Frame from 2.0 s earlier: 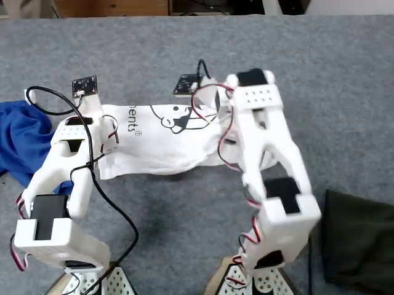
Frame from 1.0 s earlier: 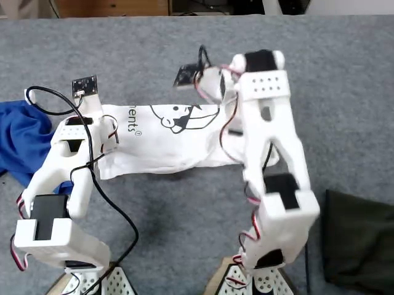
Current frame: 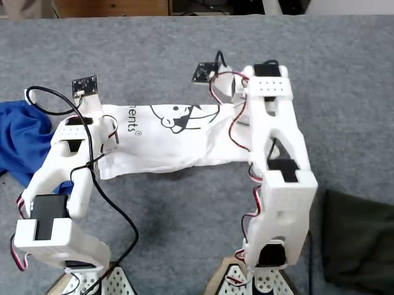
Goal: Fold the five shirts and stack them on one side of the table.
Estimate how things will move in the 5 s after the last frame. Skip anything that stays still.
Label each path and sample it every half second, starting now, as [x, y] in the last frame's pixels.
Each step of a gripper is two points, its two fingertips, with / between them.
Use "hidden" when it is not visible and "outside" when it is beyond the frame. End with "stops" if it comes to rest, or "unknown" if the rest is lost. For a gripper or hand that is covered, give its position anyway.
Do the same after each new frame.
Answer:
left gripper: [105, 147]/[111, 147] [105, 147]/[111, 147] [105, 147]/[111, 147] [105, 147]/[111, 147] [105, 147]/[111, 147] [105, 147]/[111, 147] [104, 146]/[110, 146] [100, 141]/[108, 141] [93, 143]/[113, 143] [103, 143]/[111, 142] [101, 128]/[107, 127]
right gripper: [246, 126]/[246, 131] [249, 118]/[250, 123] [247, 140]/[248, 145] [248, 135]/[249, 139] [242, 123]/[243, 128] [213, 132]/[214, 137] [223, 125]/[224, 130] [263, 119]/[262, 124] [263, 121]/[261, 126] [262, 121]/[260, 126] [279, 112]/[282, 114]

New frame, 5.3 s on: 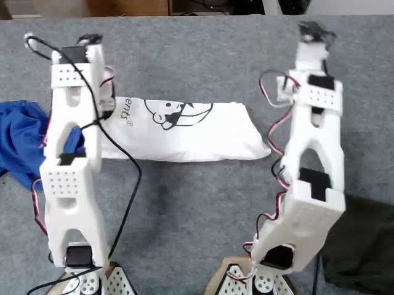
white printed shirt: [179, 130] [199, 129] [213, 129] [218, 128] stops
left gripper: [100, 120]/[105, 119] [170, 118]/[175, 119] [217, 122]/[222, 124] [239, 128]/[244, 130] [239, 125]/[257, 128] [175, 85]/[189, 85] [183, 100]/[190, 100] [183, 110]/[189, 110] [183, 115]/[189, 115] [180, 103]/[186, 103] [177, 107]/[183, 106]
right gripper: [289, 106]/[295, 108] [311, 113]/[317, 115] [320, 116]/[326, 117] [320, 116]/[326, 117] [320, 116]/[326, 117] [308, 113]/[313, 114] [256, 117]/[261, 114] [249, 141]/[254, 138] [254, 150]/[259, 147] [262, 123]/[267, 120] [255, 113]/[260, 111]

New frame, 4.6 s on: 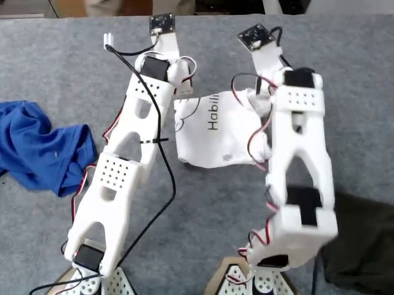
left gripper: [180, 100]/[185, 100] [177, 108]/[182, 108] [175, 105]/[180, 104] [180, 108]/[186, 107] [188, 119]/[193, 118] [187, 114]/[192, 114] [185, 134]/[186, 134] [187, 155]/[183, 155] [189, 154]/[185, 154] [183, 107]/[193, 106] [183, 110]/[194, 109]
right gripper: [264, 116]/[269, 113] [253, 113]/[258, 111] [260, 101]/[265, 99] [256, 100]/[261, 98] [249, 110]/[254, 109] [259, 101]/[264, 99] [262, 113]/[267, 111] [257, 151]/[262, 149] [268, 151]/[273, 149] [273, 138]/[283, 136] [263, 147]/[276, 145]

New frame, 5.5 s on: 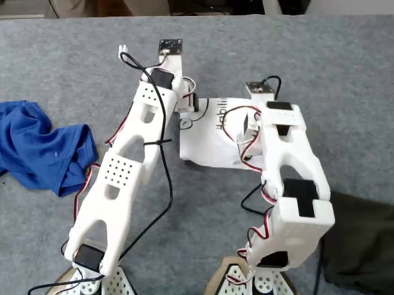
white printed shirt: [225, 133] [226, 132] [245, 132] [296, 162] [355, 200] [373, 222] [379, 237] [383, 251] stops
left gripper: [183, 114]/[195, 112] [190, 118]/[197, 118] [206, 114]/[211, 115] [259, 145]/[264, 147] [322, 186]/[327, 188] [339, 206]/[344, 208] [340, 214]/[347, 217] [323, 198]/[333, 201] [270, 161]/[276, 163] [161, 159]/[170, 158] [53, 158]/[65, 152]
right gripper: [254, 155]/[270, 154] [261, 154]/[269, 154] [285, 152]/[291, 152] outside outside outside outside outside outside outside [281, 201]/[287, 198]

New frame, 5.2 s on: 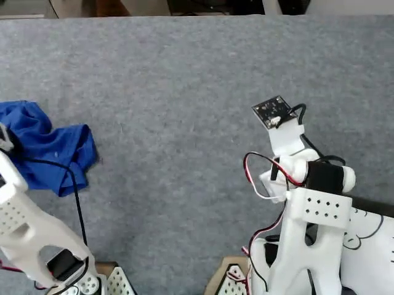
blue shirt: [36, 148] [36, 148] [36, 147] [40, 148] [64, 152] [87, 156] [101, 160] [110, 163] [107, 163] [144, 144] [190, 130]
left gripper: [10, 157]/[22, 150] [34, 149]/[41, 144] [76, 132]/[85, 128] [48, 145]/[66, 134] [99, 162]/[112, 157] [150, 179]/[158, 179] [125, 180]/[133, 180] [51, 170]/[60, 165] [29, 194]/[45, 187] stops
right gripper: [281, 201]/[287, 198] [281, 200]/[287, 197] [281, 197]/[288, 193] [281, 194]/[287, 191] [280, 196]/[286, 193] [279, 198]/[285, 195] [246, 188]/[252, 184] [191, 170]/[197, 164] [138, 159]/[146, 151] [186, 126]/[191, 122] [256, 111]/[261, 109]

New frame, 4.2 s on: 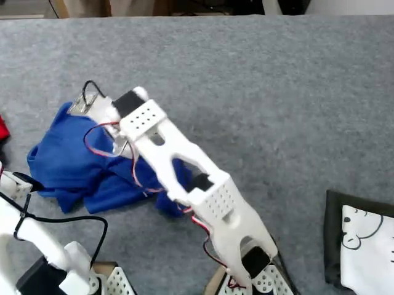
blue shirt: [106, 163] [169, 131] [197, 129] [197, 129] [198, 129] [198, 129] [199, 130] [203, 132] [214, 133] [219, 132] [218, 131]
left gripper: [29, 195]/[45, 189] [28, 194]/[43, 187] [28, 194]/[42, 186] [28, 194]/[42, 186] [28, 193]/[41, 184] [28, 192]/[41, 184] [28, 192]/[41, 184] [28, 192]/[41, 184] [59, 178]/[74, 169] [122, 145]/[134, 138] [134, 125]/[148, 119]
right gripper: [129, 157]/[136, 151] [224, 106]/[228, 103] [247, 113]/[253, 111] [166, 115]/[175, 108] [167, 118]/[174, 113] [169, 112]/[174, 108] [142, 129]/[147, 126] [175, 112]/[180, 108] [255, 99]/[259, 98] [283, 110]/[288, 108] [284, 114]/[289, 113]

